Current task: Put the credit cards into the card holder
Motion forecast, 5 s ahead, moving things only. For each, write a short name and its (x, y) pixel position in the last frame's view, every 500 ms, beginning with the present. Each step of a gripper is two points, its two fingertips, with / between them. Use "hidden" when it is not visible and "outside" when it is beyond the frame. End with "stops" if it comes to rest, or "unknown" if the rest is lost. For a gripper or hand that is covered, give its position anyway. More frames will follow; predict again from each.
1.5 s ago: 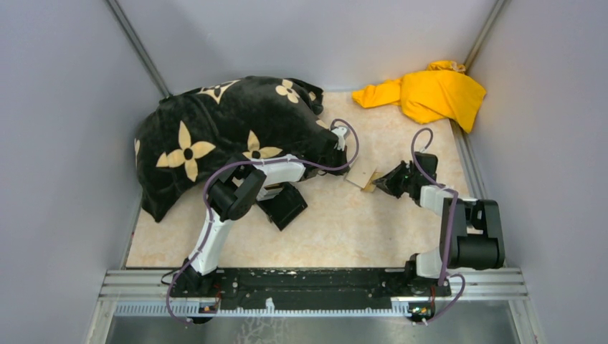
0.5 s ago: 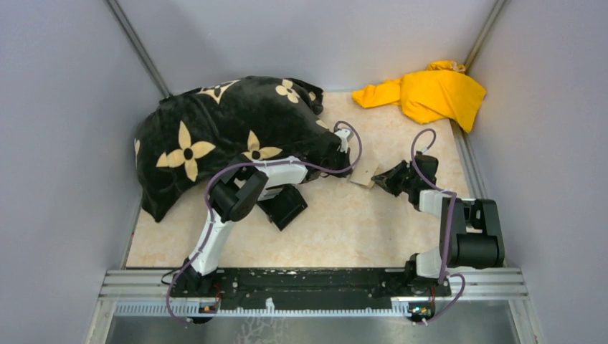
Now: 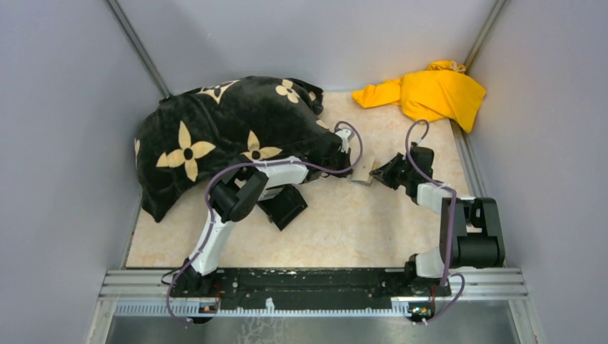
gold credit card: (371, 171) (369, 170) (367, 170) (365, 169) (362, 171) (361, 175) (360, 176) (360, 176) (363, 175) (368, 175) (372, 174)
robot's left gripper: (352, 173)/(352, 173) (357, 174)/(357, 174) (361, 176)/(361, 176) (360, 177)/(360, 177) (347, 181)/(347, 181) (334, 176)/(334, 176) (346, 154)/(346, 154) (353, 163)/(353, 163) (353, 172)/(353, 172) stops

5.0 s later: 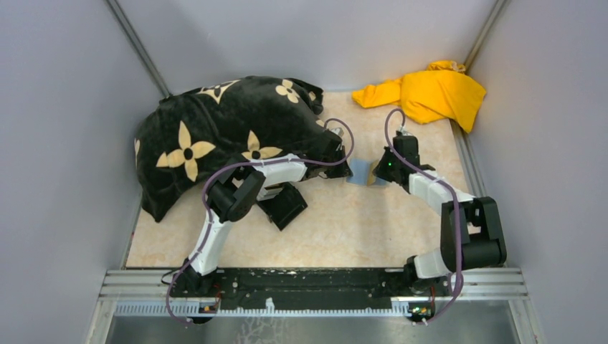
gold credit card: (372, 174) (372, 173) (371, 172) (370, 172) (367, 171) (365, 172) (362, 174) (360, 173) stops
robot's left gripper: (351, 174)/(351, 174) (351, 174)/(351, 174) (351, 174)/(351, 174) (351, 174)/(351, 174) (350, 174)/(350, 174) (349, 174)/(349, 174) (348, 173)/(348, 173) (340, 174)/(341, 173) (330, 173)/(332, 173) (331, 171)/(332, 171) (332, 168)/(333, 168)
robot's right gripper: (375, 171)/(375, 171) (371, 172)/(372, 172) (373, 172)/(373, 172) (373, 171)/(374, 171) (373, 172)/(373, 172) (367, 172)/(367, 172) (367, 175)/(367, 175) (362, 174)/(363, 174) stops

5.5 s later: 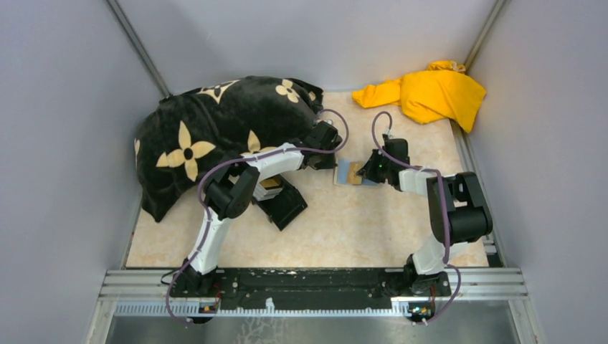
beige card holder with blue lining: (357, 173) (357, 174) (357, 173) (359, 174) (366, 179) (371, 182) (377, 185) (377, 185) (376, 184) (378, 184) (381, 187)
gold credit card: (355, 173) (354, 173) (353, 172) (353, 173) (361, 178) (366, 181) (372, 184) stops
robot's left gripper: (334, 166)/(334, 166) (336, 165)/(336, 165) (337, 165)/(337, 165) (336, 165)/(336, 165) (337, 165)/(337, 165) (335, 177)/(335, 177) (342, 185)/(342, 185) (350, 188)/(350, 188) (355, 189)/(355, 189) stops
robot's right gripper: (359, 175)/(359, 175) (357, 175)/(358, 176) (354, 174)/(355, 175) (351, 173)/(358, 175) (360, 177)/(367, 180) (366, 180)/(373, 183) (372, 183)/(379, 186) (371, 183)/(379, 186) (366, 181)/(375, 183) (365, 180)/(377, 184) (374, 181)/(385, 185)

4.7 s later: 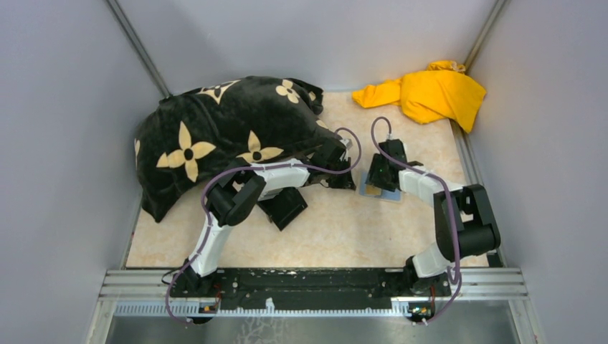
beige card holder with blue lining: (380, 186) (381, 187) (382, 187) (382, 187) (379, 186) (374, 185) (370, 183) stops
gold credit card: (374, 185) (375, 186) (375, 186) (375, 186) (373, 186) (368, 184) (364, 183) stops
robot's left gripper: (355, 188)/(355, 188) (355, 188)/(355, 188) (355, 188)/(355, 188) (355, 188)/(355, 188) (355, 187)/(355, 187) (356, 187)/(356, 187) (339, 184)/(339, 184) (334, 182)/(334, 182) (345, 175)/(345, 175) (346, 183)/(346, 183) (346, 184)/(346, 184)
robot's right gripper: (369, 182)/(381, 186) (375, 177)/(386, 180) (388, 179)/(389, 180) (387, 186)/(388, 186) (383, 184)/(383, 184) (376, 183)/(377, 183) (373, 182)/(373, 182) stops

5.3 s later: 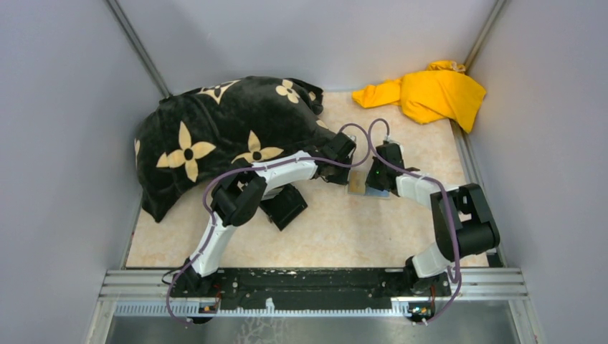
robot's left gripper: (346, 184)/(346, 184) (345, 182)/(345, 182) (342, 173)/(342, 173) (301, 163)/(309, 162) (267, 176)/(282, 171) (250, 189)/(261, 182) stops
robot's right gripper: (367, 182)/(368, 183) (369, 184)/(371, 184) (370, 176)/(376, 177) (333, 154)/(347, 151) (290, 147)/(310, 138) (263, 163)/(275, 154) (259, 182)/(270, 173) (260, 187)/(268, 180) (258, 186)/(260, 184) (256, 188)/(258, 187) (255, 191)/(258, 189)

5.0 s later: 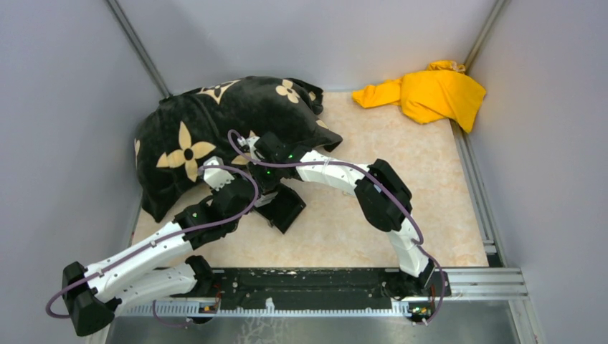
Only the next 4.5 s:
gold credit card: hidden hidden hidden hidden hidden (275, 188) (283, 183) (301, 194) (305, 199) (308, 200)
robot's left gripper: (245, 188)/(256, 181) (245, 188)/(256, 181) (246, 188)/(257, 181) (247, 187)/(258, 180) (247, 186)/(259, 179) (246, 178)/(260, 170) (259, 167)/(274, 164) (287, 175)/(296, 179) (296, 185)/(301, 191) (301, 197)/(305, 202)
robot's right gripper: (255, 192)/(258, 190) (255, 192)/(257, 191) (254, 192)/(256, 191) (258, 188)/(259, 188) (267, 182)/(267, 182) (274, 180)/(275, 179) (284, 172)/(284, 172) (307, 183)/(307, 183) (309, 188)/(310, 188) (311, 186)/(312, 186)

